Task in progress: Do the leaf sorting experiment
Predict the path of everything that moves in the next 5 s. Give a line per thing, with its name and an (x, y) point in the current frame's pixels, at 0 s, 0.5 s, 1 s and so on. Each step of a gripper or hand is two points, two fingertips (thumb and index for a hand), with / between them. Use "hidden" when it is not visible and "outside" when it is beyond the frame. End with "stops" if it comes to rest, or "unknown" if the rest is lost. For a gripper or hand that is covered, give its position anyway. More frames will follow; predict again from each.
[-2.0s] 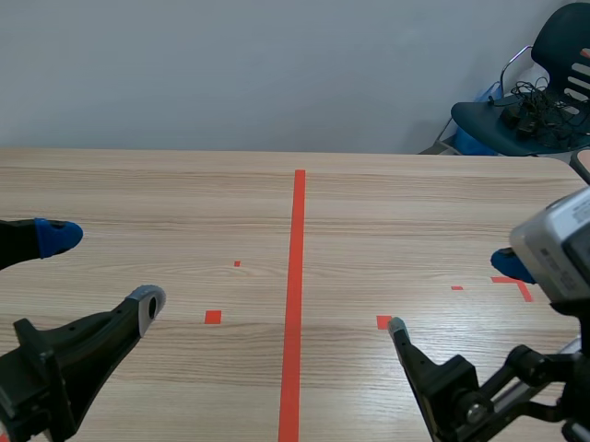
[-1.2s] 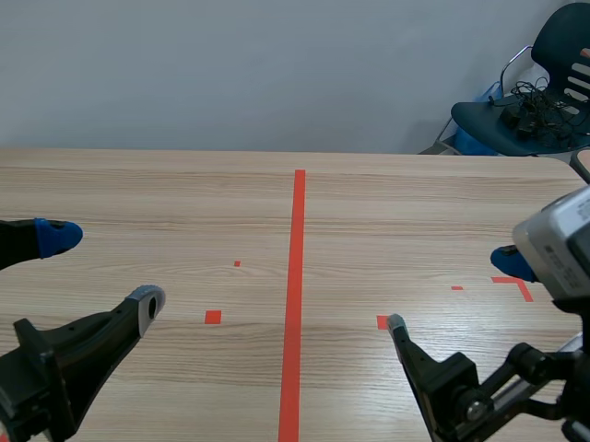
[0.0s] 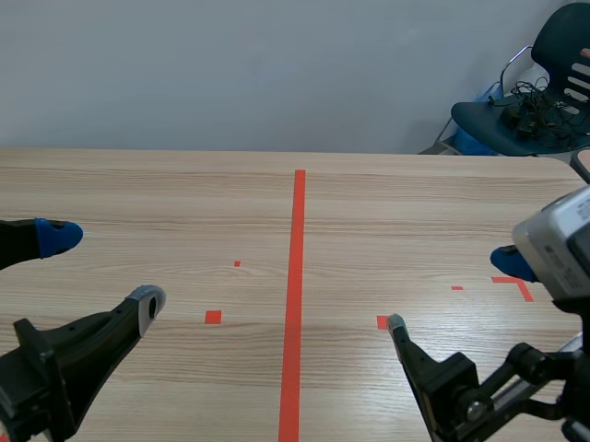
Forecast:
white card with curved fern leaf and yellow base: hidden hidden hidden hidden (247, 324) (268, 314) (276, 310) (276, 309) (277, 308) (276, 306) (255, 276)
human hand: outside outside outside outside (221, 324)/(253, 315) (192, 367)/(228, 345) outside outside outside outside outside
robot's left gripper: (91, 243)/(162, 297) (91, 243)/(162, 297) (91, 243)/(162, 297) (91, 243)/(162, 297) (91, 243)/(162, 297) (91, 243)/(162, 297) (96, 251)/(165, 306) (166, 297)/(219, 348) (263, 296)/(315, 342) (282, 296)/(303, 314) (296, 306)/(296, 307)
robot's right gripper: (393, 311)/(489, 255) (395, 318)/(490, 262) (395, 318)/(490, 262) (395, 318)/(490, 262) (395, 318)/(490, 262) (395, 318)/(490, 262) (397, 321)/(491, 260) (396, 313)/(492, 253) (418, 299)/(516, 239) stops

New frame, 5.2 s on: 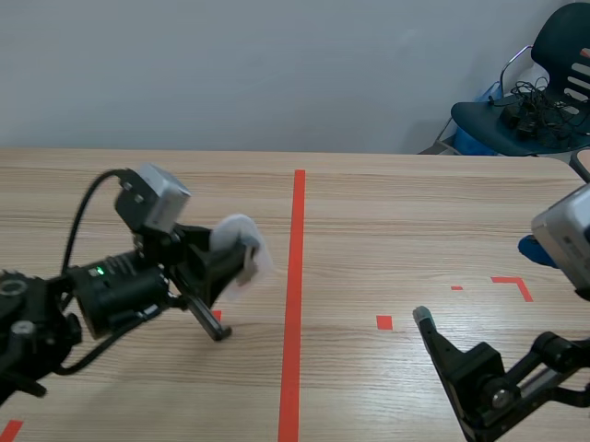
white card with curved fern leaf and yellow base: (241, 257) (161, 266) (81, 276) (17, 284) stops
white card with straight olive fern leaf: hidden hidden hidden hidden hidden (262, 305) (267, 308) (267, 308) (267, 308) (268, 312) (229, 294)
human hand: outside outside outside outside outside (237, 321)/(294, 313) (167, 418)/(232, 416) outside outside outside outside
robot's left gripper: (260, 252)/(260, 253) (55, 215)/(56, 215) (19, 264)/(23, 263) outside/(18, 177) (83, 135)/(131, 196) (93, 191)/(144, 251) (91, 188)/(143, 247) (92, 203)/(144, 264) (190, 299)/(237, 347) (260, 294)/(296, 330) (275, 312)/(276, 313)
robot's right gripper: (419, 302)/(517, 243) (419, 302)/(517, 243) (419, 302)/(517, 243) (419, 302)/(517, 243) (439, 287)/(539, 228) (438, 276)/(540, 221) stops

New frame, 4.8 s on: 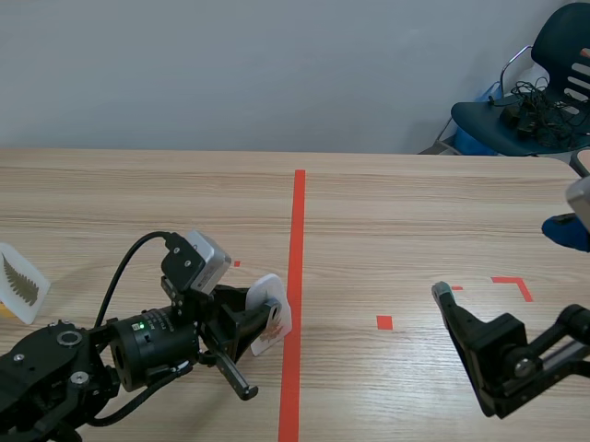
white card with straight olive fern leaf: (268, 314) (171, 265) (33, 292) (25, 326) (23, 333) stops
human hand: outside outside outside outside outside outside (230, 321)/(283, 323) (189, 422)/(234, 387) outside outside outside
robot's left gripper: (277, 308)/(278, 309) (182, 259)/(183, 259) (41, 280)/(43, 280) (5, 297)/(56, 298) (1, 145)/(61, 179) (111, 181)/(169, 237) (110, 181)/(169, 237) (110, 181)/(169, 237) (184, 285)/(235, 365) (216, 298)/(266, 347) (260, 292)/(290, 321)

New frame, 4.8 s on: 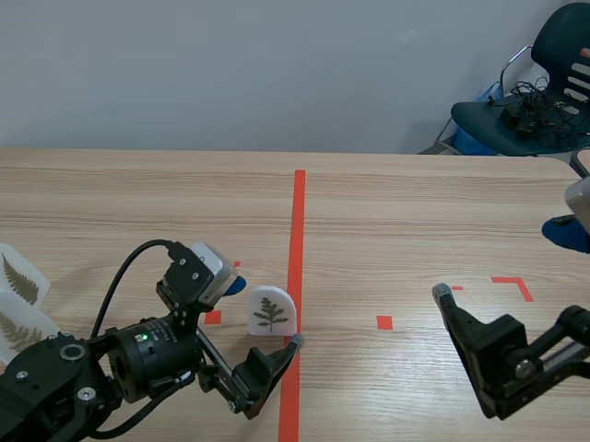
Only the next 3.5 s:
white card with green lobed leaf: (272, 311) (275, 310) (252, 276) (164, 289) (77, 302) (28, 312) (33, 318) (33, 318)
robot's left gripper: (250, 292)/(300, 341) (272, 302)/(279, 308) (248, 270)/(249, 271) (105, 301)/(105, 301) (40, 304)/(41, 304) (10, 289)/(42, 292) outside/(55, 182) (27, 219)/(90, 260)
robot's right gripper: (438, 280)/(539, 225) (438, 280)/(539, 225) (438, 280)/(539, 225) (438, 280)/(539, 225) (438, 280)/(539, 226) (438, 280)/(539, 226) (454, 265)/(559, 216) (475, 236)/(586, 191)

